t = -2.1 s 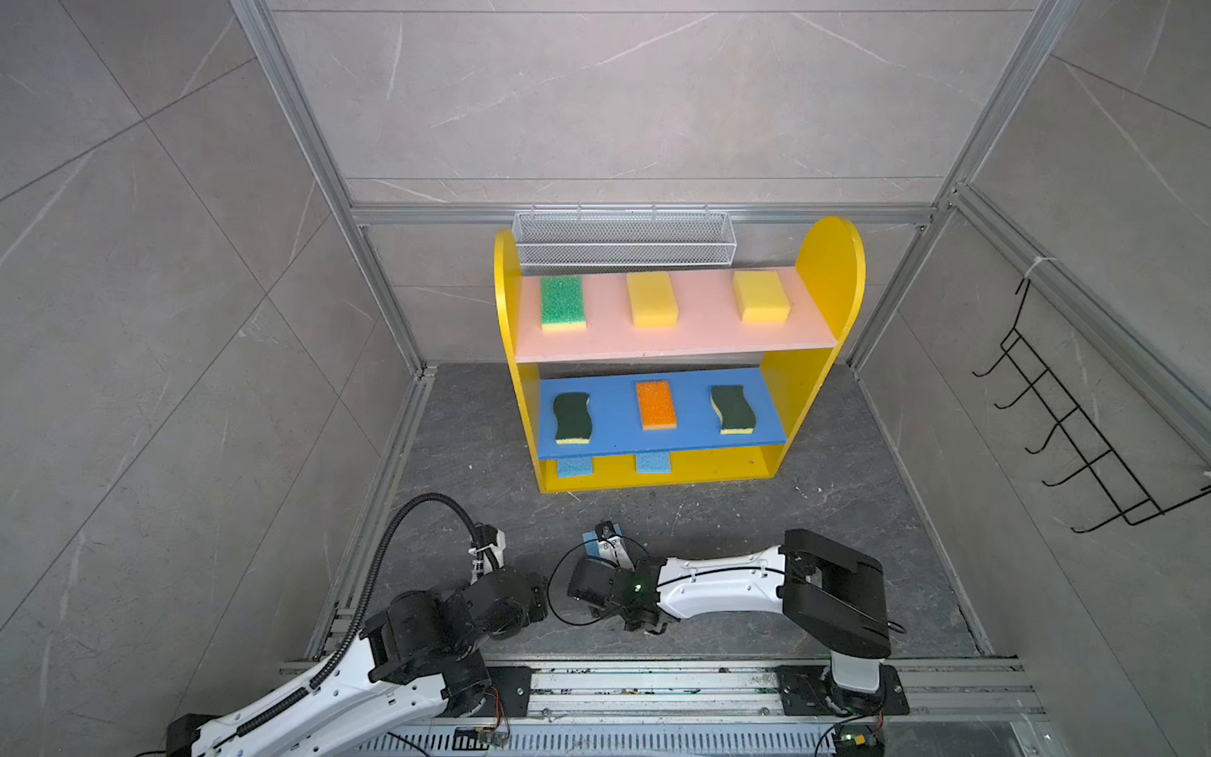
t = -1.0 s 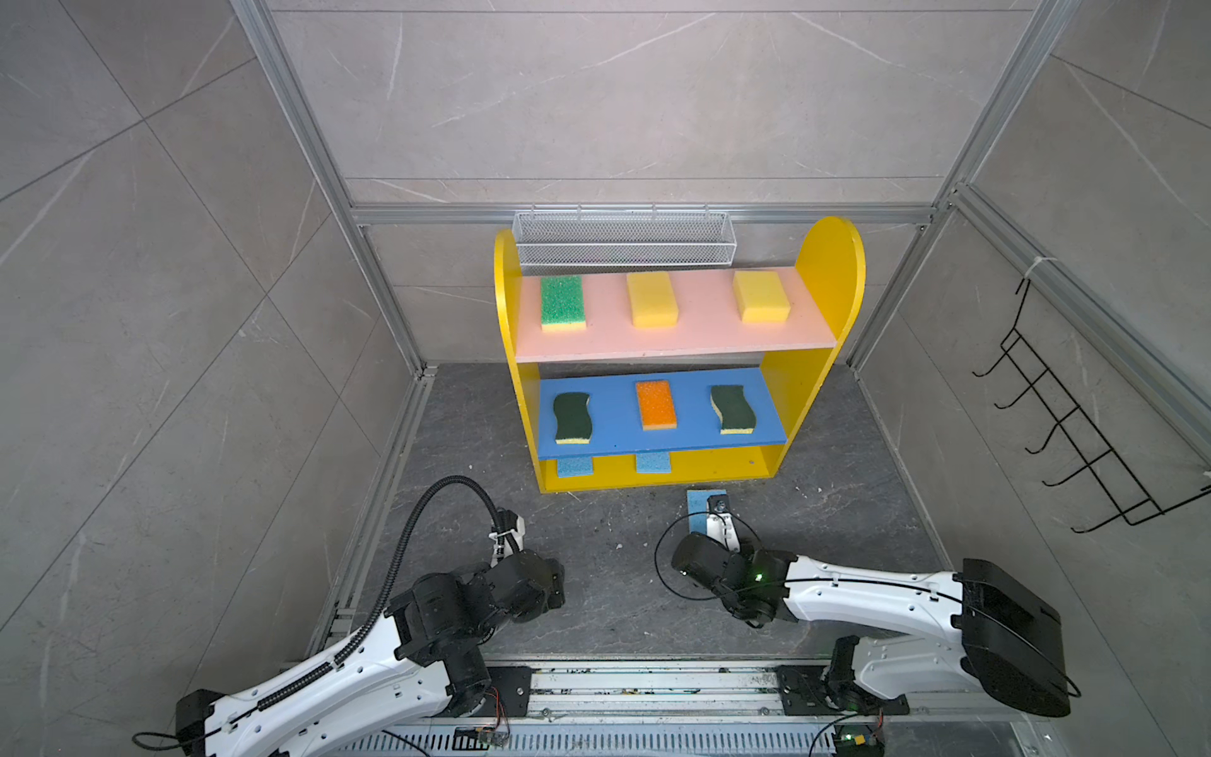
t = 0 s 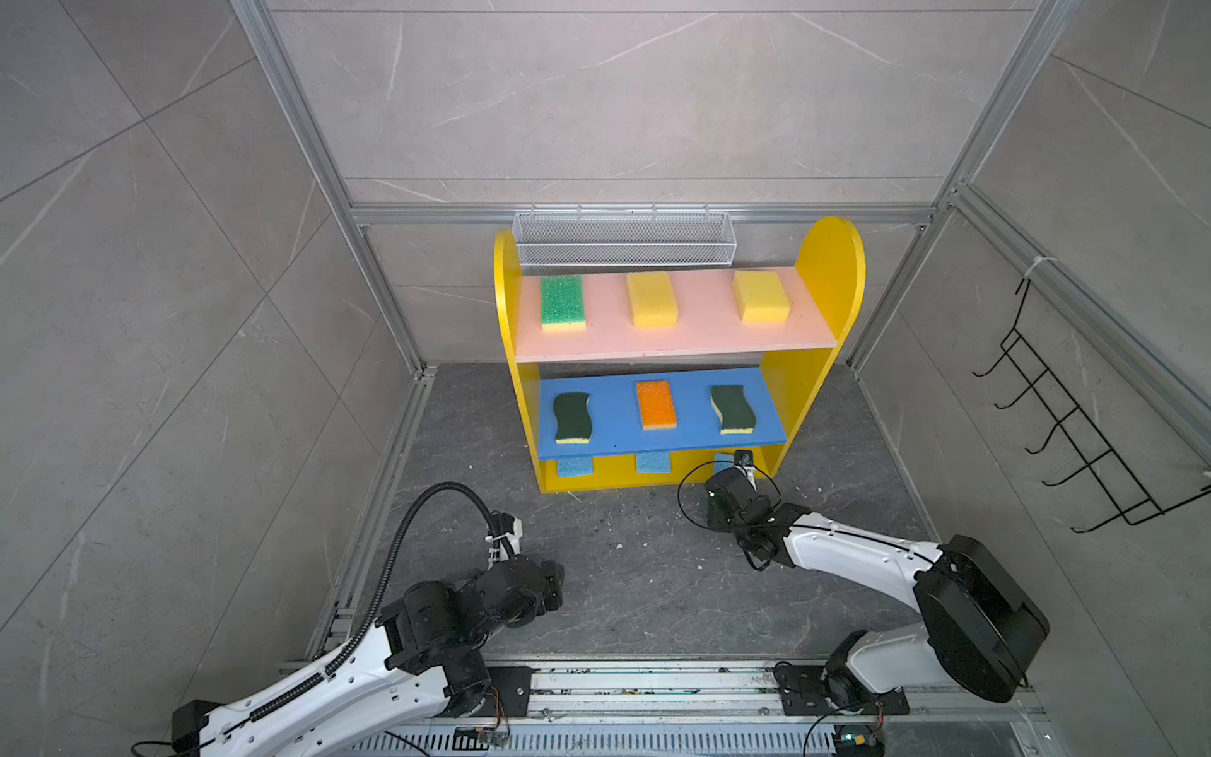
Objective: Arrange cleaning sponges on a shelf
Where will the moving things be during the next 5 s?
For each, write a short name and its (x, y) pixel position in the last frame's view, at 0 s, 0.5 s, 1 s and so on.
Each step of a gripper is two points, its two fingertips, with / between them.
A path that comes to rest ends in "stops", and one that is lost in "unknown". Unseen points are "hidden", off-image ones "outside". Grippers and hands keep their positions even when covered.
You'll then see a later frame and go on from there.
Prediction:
robot's left gripper: (518, 578)/(562, 572) (522, 576)/(566, 570) (522, 574)/(566, 569) (522, 571)/(566, 565) (523, 570)/(567, 565) (526, 568)/(570, 564) (532, 563)/(576, 561) stops
robot's right gripper: (714, 500)/(746, 503) (722, 485)/(753, 489) (718, 465)/(747, 468) (714, 460)/(743, 462) (720, 466)/(750, 468) (712, 469)/(742, 469) (714, 463)/(745, 467) (713, 458)/(748, 463) (711, 463)/(747, 468) (721, 490)/(740, 493) (735, 489)/(744, 493)

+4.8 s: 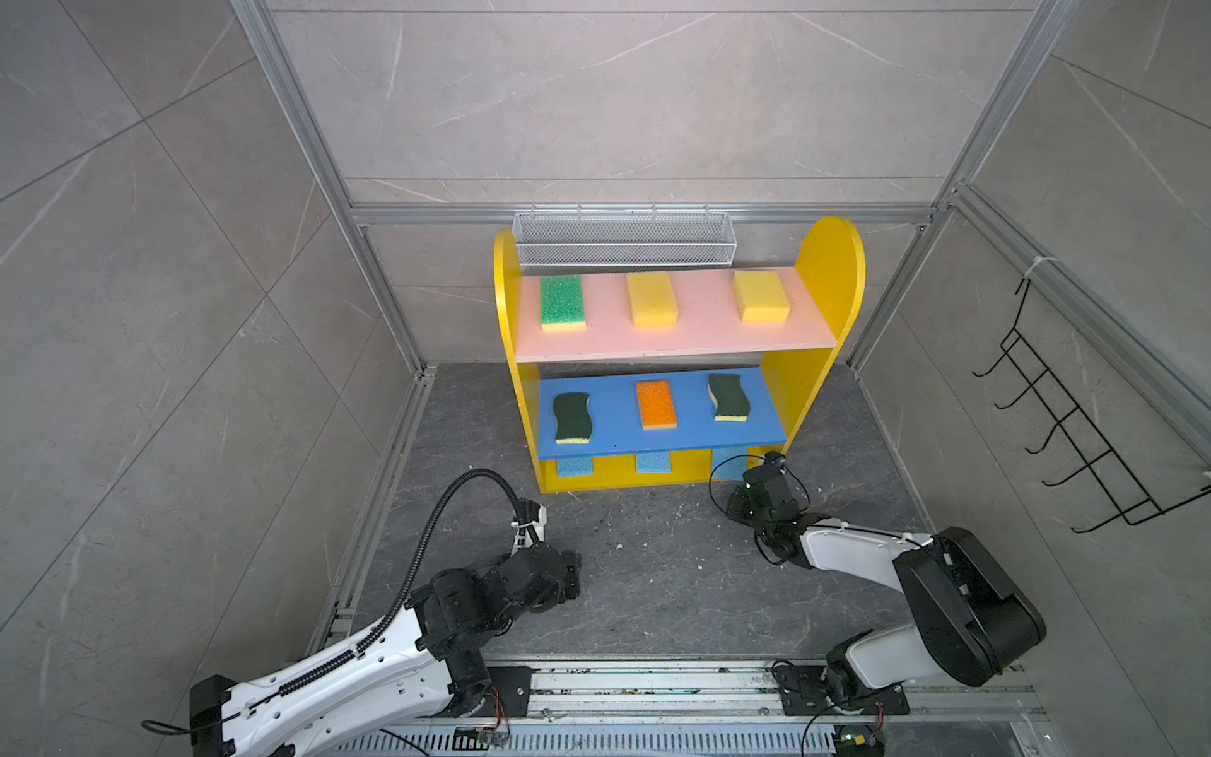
robot's right gripper: (733, 495)/(743, 499) (737, 490)/(744, 494) (736, 481)/(744, 485) (734, 479)/(741, 483) (741, 476)/(747, 480) (743, 473)/(747, 476) (740, 473)/(743, 475) (739, 479)/(741, 480) (734, 484)/(736, 485) (732, 472)/(734, 473) (732, 470)/(734, 471)

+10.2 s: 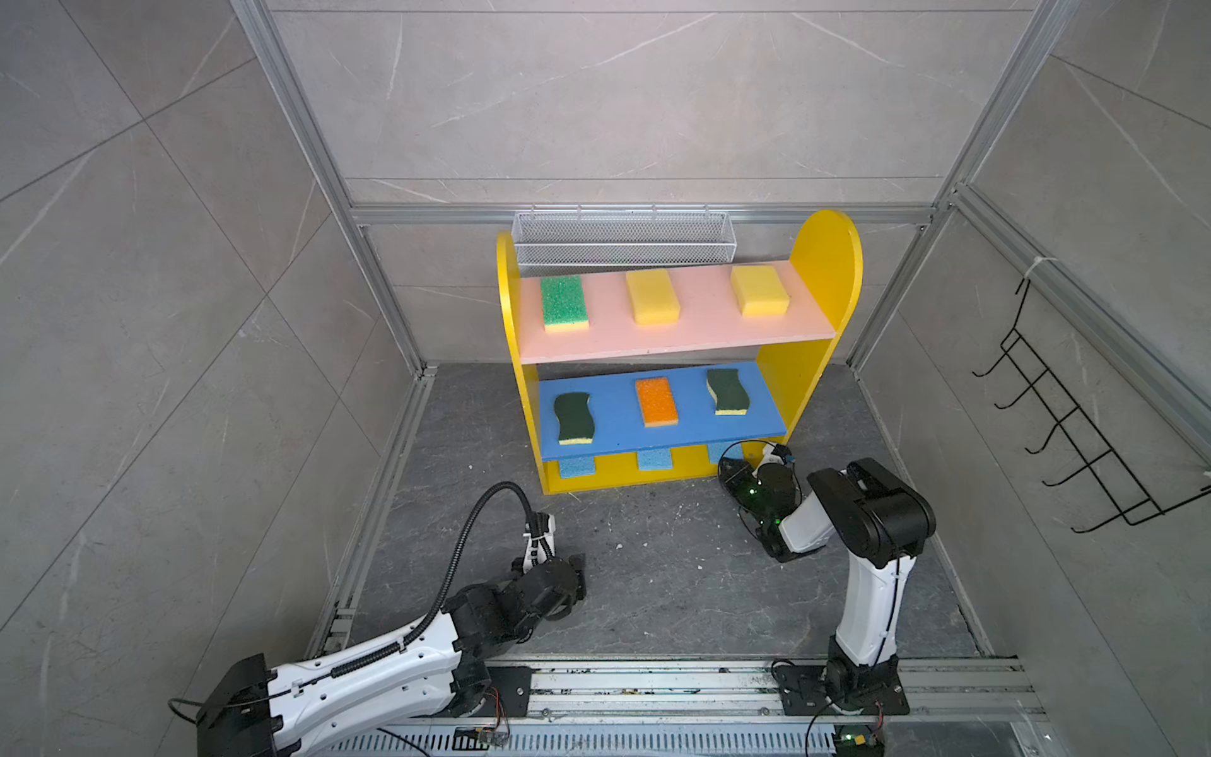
robot's left gripper: (547, 559)/(584, 558) (547, 559)/(584, 558) (547, 553)/(585, 552) (526, 543)/(568, 542) (480, 530)/(529, 524) (436, 517)/(495, 504) (432, 482)/(481, 461) (407, 482)/(448, 455) (423, 485)/(465, 464) (457, 479)/(502, 471) (453, 481)/(498, 473)
robot's right gripper: (722, 460)/(722, 461) (722, 459)/(722, 460) (730, 463)/(731, 464) (736, 475)/(743, 482) (755, 477)/(777, 485) (778, 485)/(818, 493) (798, 464)/(849, 476) (827, 448)/(866, 468) (798, 447)/(837, 461) (766, 460)/(808, 462) (757, 464)/(800, 462)

